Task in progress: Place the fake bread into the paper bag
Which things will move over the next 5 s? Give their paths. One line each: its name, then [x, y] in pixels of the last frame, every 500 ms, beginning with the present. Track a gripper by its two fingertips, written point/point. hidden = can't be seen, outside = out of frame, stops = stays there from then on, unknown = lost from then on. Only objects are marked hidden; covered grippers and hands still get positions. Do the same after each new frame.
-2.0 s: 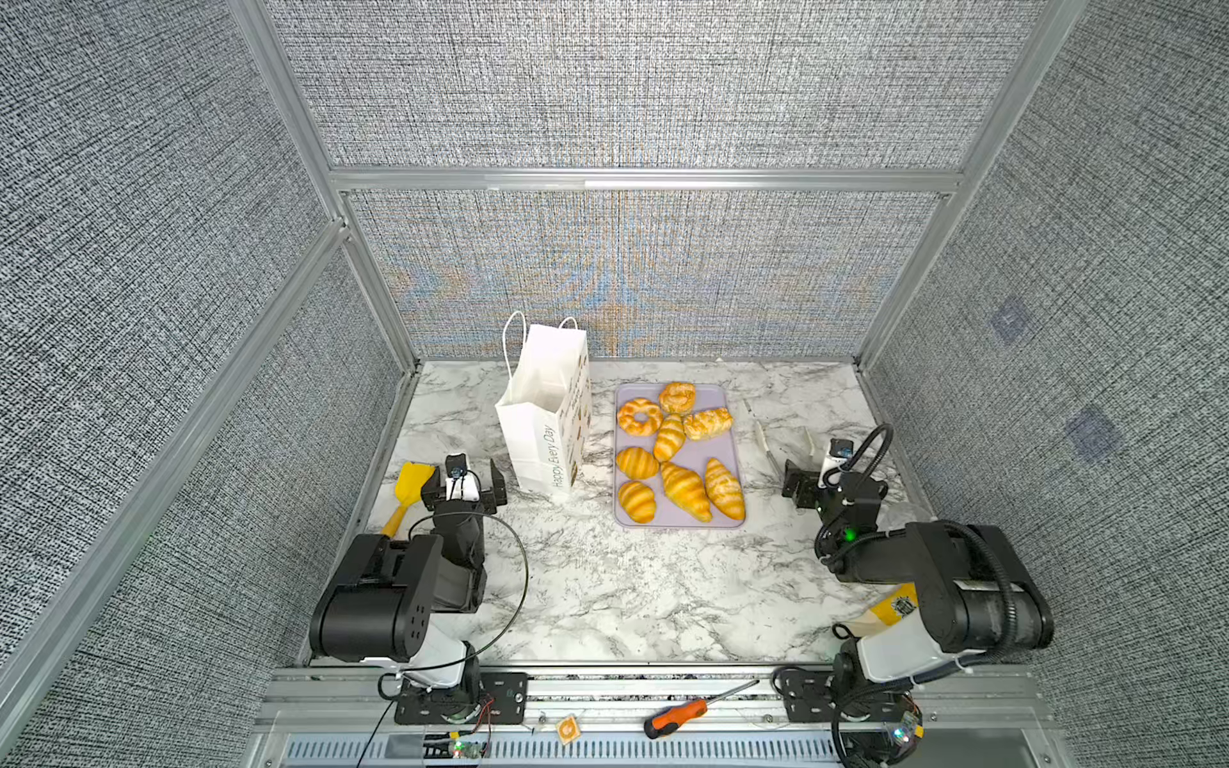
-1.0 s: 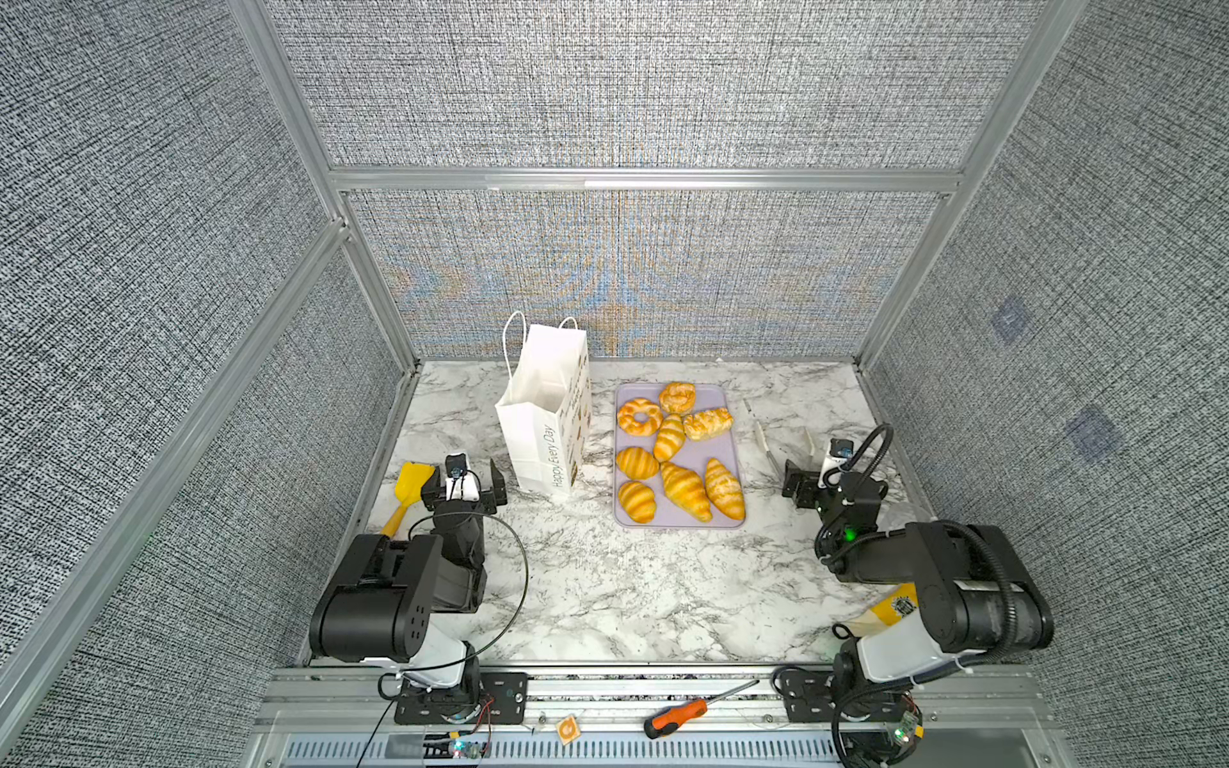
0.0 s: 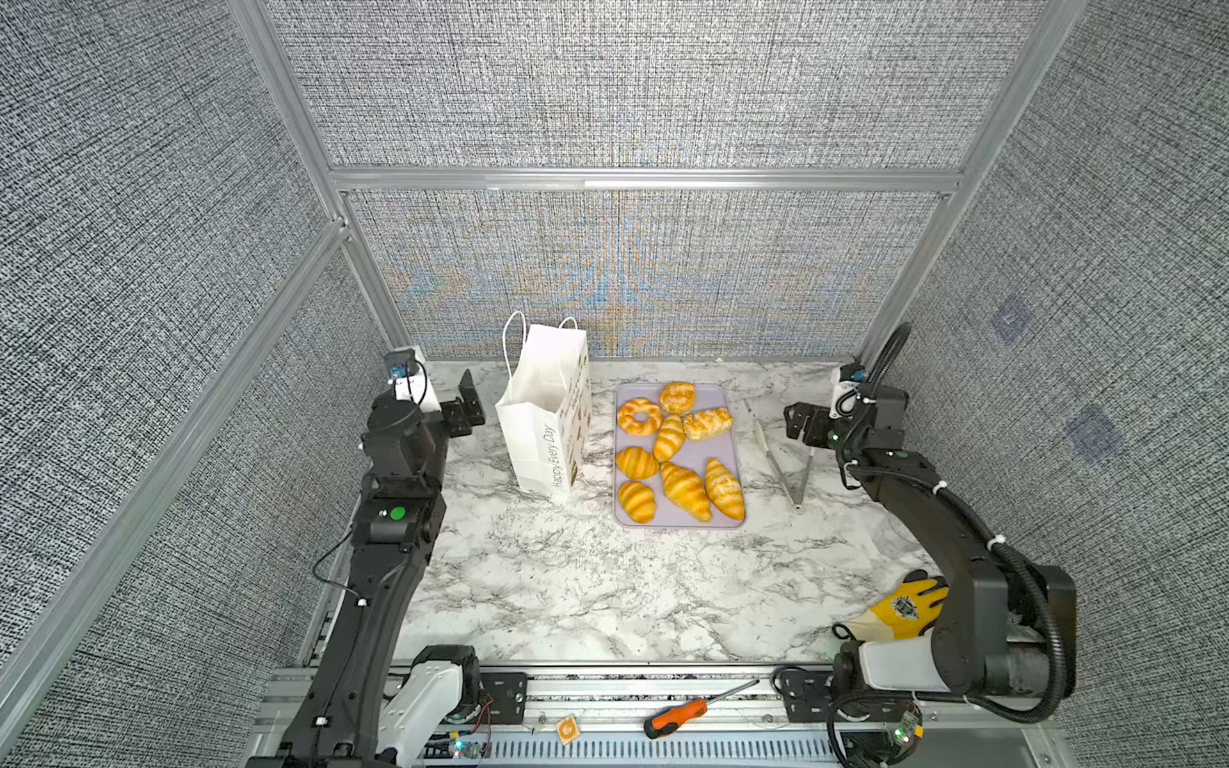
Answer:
left gripper: [411, 376]/[467, 371] [482, 374]/[520, 369] [495, 374]/[524, 371] [505, 368]/[522, 365] [511, 365]/[519, 363] [505, 357]/[513, 355] [505, 358]/[513, 355] [505, 359]/[513, 355] [505, 359]/[515, 355] [492, 359]/[516, 354] [514, 345]/[555, 338]
right gripper: [785, 409]/[830, 407] [780, 401]/[820, 399] [778, 415]/[816, 409] [780, 417]/[816, 412] [780, 421]/[816, 415] [782, 423]/[816, 417] [782, 428]/[816, 422] [785, 435]/[818, 430] [793, 447]/[824, 444] [796, 460]/[825, 458] [795, 467]/[820, 467]

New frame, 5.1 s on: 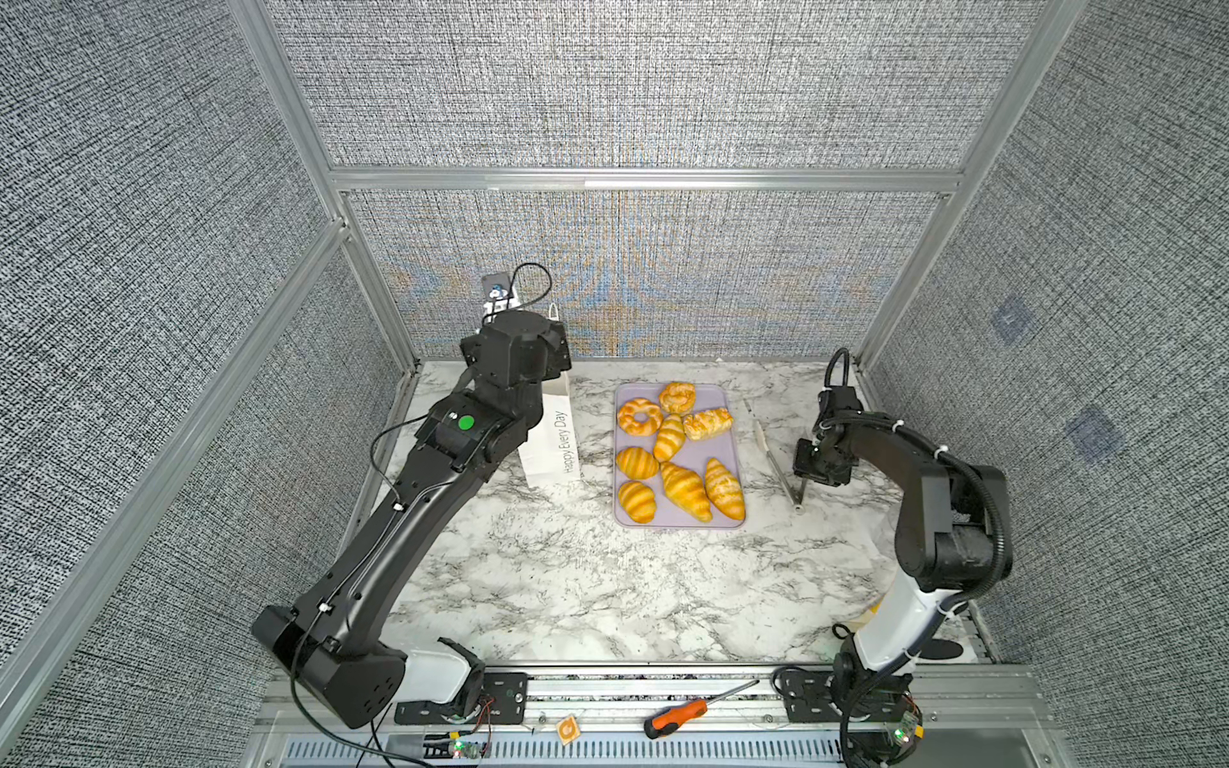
white-tipped metal tongs: [787, 463] [787, 463] [801, 419] [778, 392] [755, 364] [740, 362] [730, 364] [726, 365] [726, 365] [732, 361] [734, 359]
left gripper: [520, 342]/[565, 334] [582, 328]/[630, 324] [639, 332]/[680, 328] [674, 344]/[702, 335] [708, 355]/[725, 342] [719, 363]/[736, 348] [719, 366]/[734, 353] [718, 361]/[730, 351] [720, 359]/[730, 351] [724, 353]/[734, 344] [728, 349]/[738, 340]
right gripper: [795, 468]/[818, 468] [797, 470]/[808, 470] [808, 434]/[818, 430] [785, 408]/[793, 410] [761, 382]/[767, 390] [746, 378]/[752, 387] [737, 378]/[743, 388] [734, 376]/[741, 392] [734, 374]/[743, 396] [741, 367]/[751, 390] [739, 363]/[750, 386]

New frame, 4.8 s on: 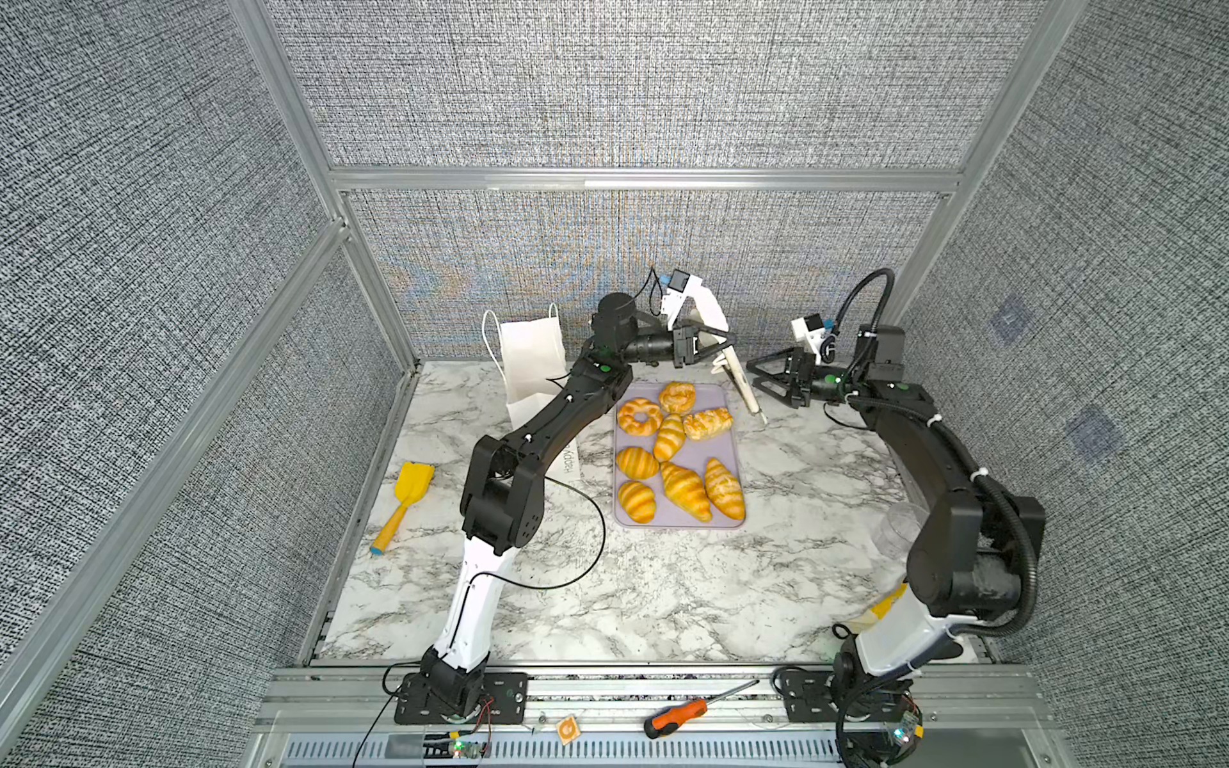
white-tipped metal tongs: [732, 359] [738, 359] [741, 359] [741, 363] [748, 367] [756, 383] [767, 422] [758, 469] [751, 494] [749, 503] [743, 492]
left gripper: [726, 349]/[735, 340] [730, 349]/[740, 340] [733, 349]/[745, 340] [732, 353]/[743, 343] [722, 357]/[735, 344] [709, 362]/[725, 346] [694, 370]/[712, 352] [674, 380]/[693, 355] [637, 418]/[658, 388] [613, 437]/[635, 401] [611, 441]/[633, 406]
right gripper: [747, 365]/[757, 388] [730, 362]/[741, 385] [721, 359]/[732, 380] [720, 363]/[732, 380] [728, 368]/[737, 382] [739, 384]/[743, 396] [754, 419]/[749, 434] [751, 458]/[744, 475] [744, 482]/[734, 497] [740, 490]/[728, 503] [736, 478]/[723, 492]

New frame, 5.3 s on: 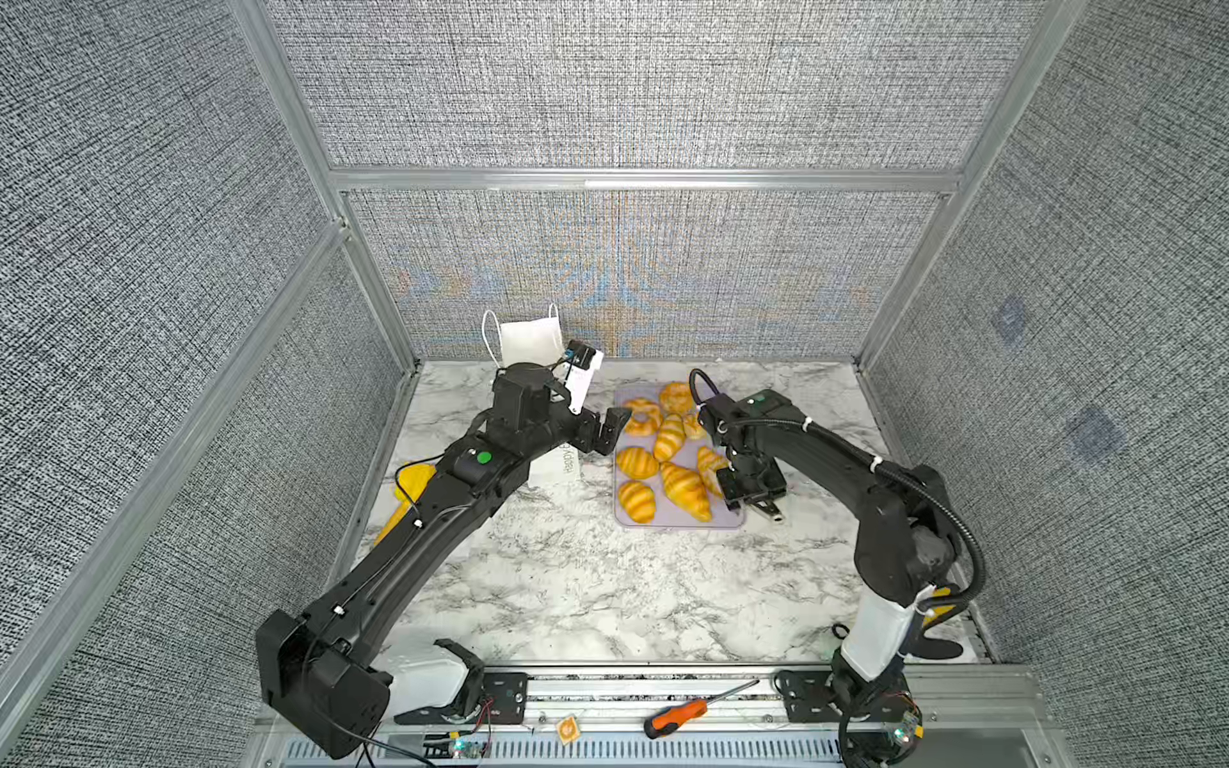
white-tipped metal tongs: [739, 484] [740, 482] [741, 480] [742, 478] [742, 477] [735, 470] [735, 468] [745, 461] [720, 445] [696, 429] [667, 416]
pale striped bread loaf: [716, 474] [715, 471] [714, 469] [712, 467] [712, 466] [710, 465] [707, 461] [716, 449] [687, 416] [659, 383] [627, 356]
left gripper: [611, 444]/[632, 409] [608, 446]/[629, 412] [605, 449]/[626, 414] [603, 452]/[624, 417] [601, 453]/[622, 419] [599, 455]/[620, 420] [595, 453]/[616, 417] [559, 426]/[582, 396] [533, 417]/[552, 389] [507, 407]/[523, 383] [486, 402]/[499, 381]
right gripper: [734, 470]/[720, 484] [734, 469]/[720, 484] [735, 468]/[720, 484] [736, 466]/[721, 483] [736, 464]/[723, 481] [730, 461]/[718, 476] [728, 459]/[716, 472] [735, 451]/[724, 465] [713, 435]/[701, 449] [690, 420]/[679, 433] [664, 406]/[652, 420]

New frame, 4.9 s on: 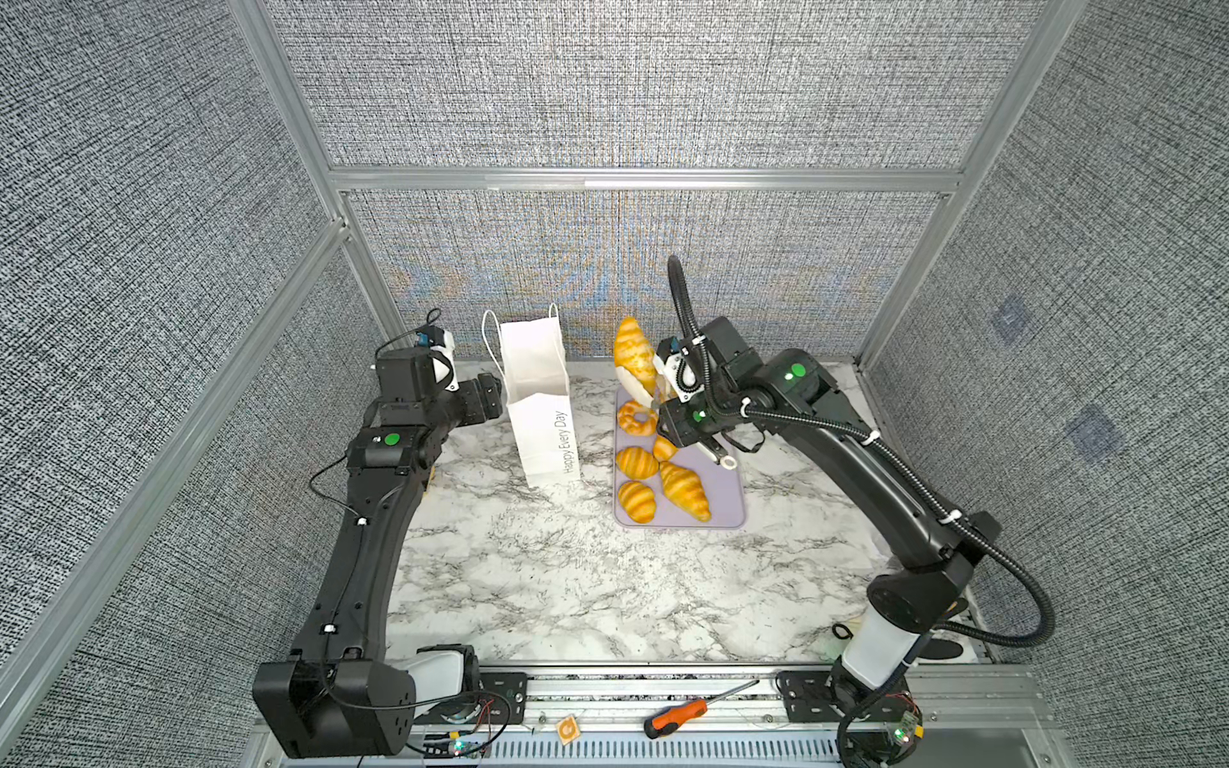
white-tipped metal tongs: [676, 417] [633, 412] [590, 407] [570, 404] [576, 399] [578, 396] [580, 392] [606, 396] [662, 438] [719, 502] [736, 525]
pale striped bread loaf: [636, 357] [592, 350] [549, 343] [532, 341] [540, 340] [538, 344] hidden hidden hidden hidden hidden
left gripper: [486, 399]/[499, 378] [486, 411]/[499, 391] [486, 423]/[499, 404] [486, 428]/[500, 409] [490, 428]/[503, 409] [494, 426]/[509, 407] [494, 422]/[511, 403] [497, 418]/[515, 399] [508, 423]/[528, 403] [524, 440]/[545, 418] [564, 480]/[587, 455]
right gripper: [672, 407]/[661, 420] [629, 403]/[617, 417] [586, 399]/[574, 414] [566, 396]/[554, 412] [572, 392]/[561, 407] [574, 388]/[563, 403] [580, 384]/[563, 403] [601, 387]/[583, 406] [658, 427]/[639, 445] [718, 490]/[701, 504] [729, 509]/[712, 524]

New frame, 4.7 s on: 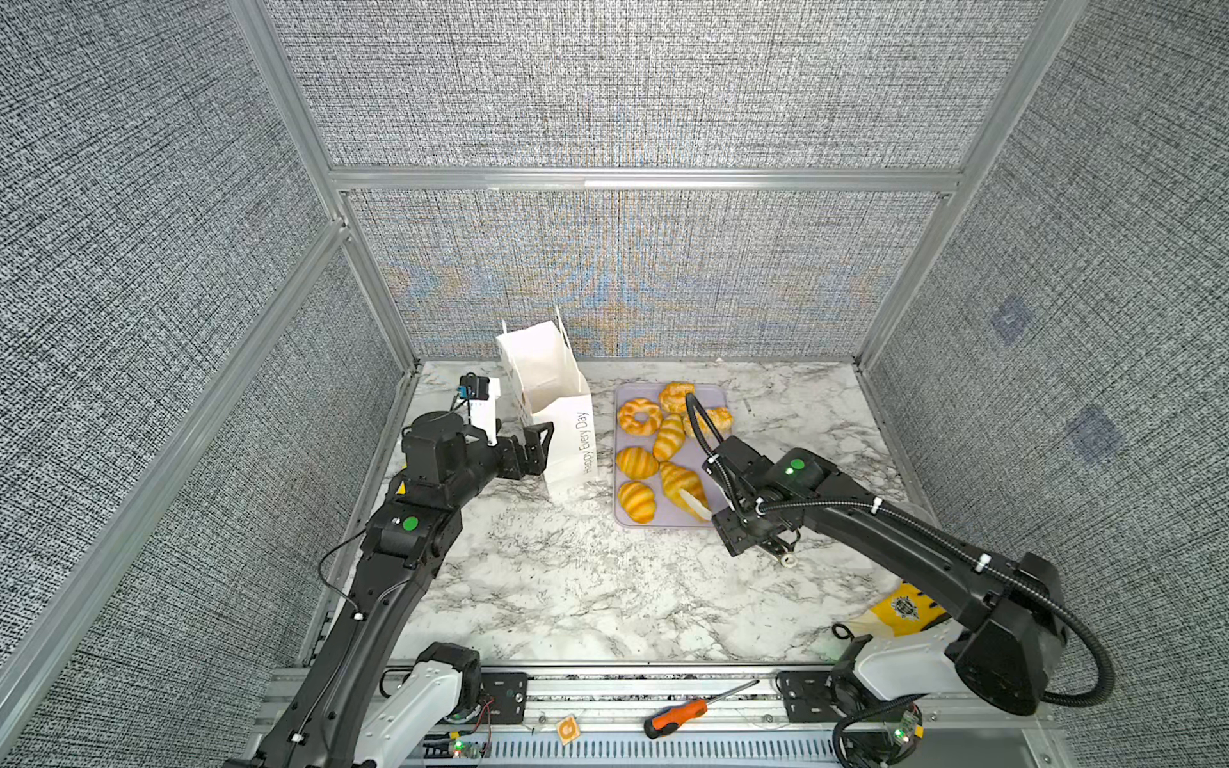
white-tipped metal tongs: [737, 522] [735, 526] [725, 512] [718, 501] [726, 501] [730, 499] [720, 476] [681, 455] [642, 434] [603, 413] [596, 406]
large golden croissant: [686, 492] [686, 492] [686, 490] [684, 486] [689, 486] [693, 474] [678, 438] [636, 410] [593, 381] [551, 353] [547, 349]
left gripper: [534, 447]/[555, 424] [584, 501]/[609, 476] [601, 540]/[624, 513] [611, 559]/[634, 530] [607, 553]/[628, 524] [605, 541]/[628, 513] [592, 520]/[614, 490] [574, 495]/[598, 465] [557, 469]/[581, 440] [540, 444]/[565, 415] [542, 444]/[567, 415]
right gripper: [732, 507]/[714, 520] [728, 511]/[710, 526] [720, 499]/[701, 516] [714, 492]/[695, 509] [718, 492]/[703, 505] [724, 490]/[710, 503] [716, 467]/[705, 480] [677, 446]/[665, 461] [637, 426]/[625, 442] [597, 405]/[586, 422] [592, 398]/[580, 415]

